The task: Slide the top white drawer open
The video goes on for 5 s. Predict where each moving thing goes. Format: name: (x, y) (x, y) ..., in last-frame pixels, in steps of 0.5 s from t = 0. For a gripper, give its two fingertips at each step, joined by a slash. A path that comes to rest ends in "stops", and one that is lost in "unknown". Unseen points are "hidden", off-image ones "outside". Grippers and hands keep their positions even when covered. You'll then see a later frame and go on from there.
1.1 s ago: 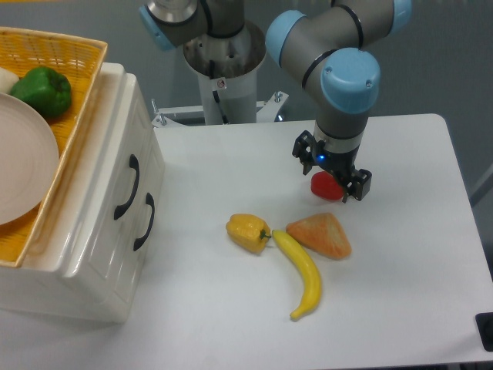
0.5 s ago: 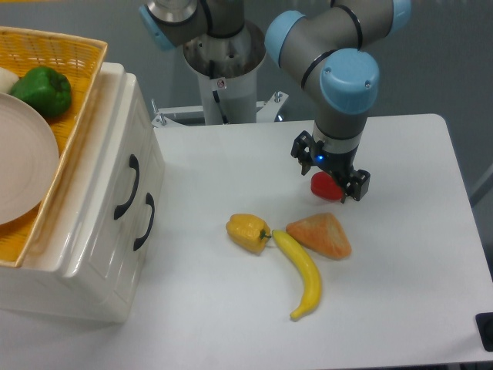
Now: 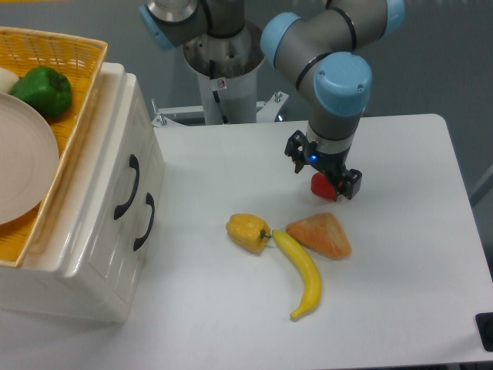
gripper: (335, 196)/(300, 170) (322, 193)/(282, 172) (282, 199)/(239, 185) (239, 201)/(195, 194) (206, 197)/(161, 191) (189, 197)/(143, 189) (176, 198)/(130, 188) stops

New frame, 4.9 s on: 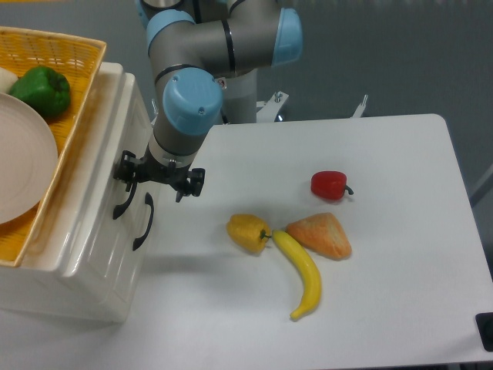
top white drawer: (54, 183) (56, 184) (63, 184) (76, 185) (92, 186) (114, 187) (131, 188) (143, 189) (149, 190) stops
gripper: (176, 197)/(131, 187) (181, 196)/(135, 187) (188, 196)/(142, 187) (202, 198)/(157, 189) (217, 201)/(171, 192) (240, 201)/(195, 193) (259, 200)/(213, 192) (271, 202)/(226, 195) (277, 201)/(233, 195) stops

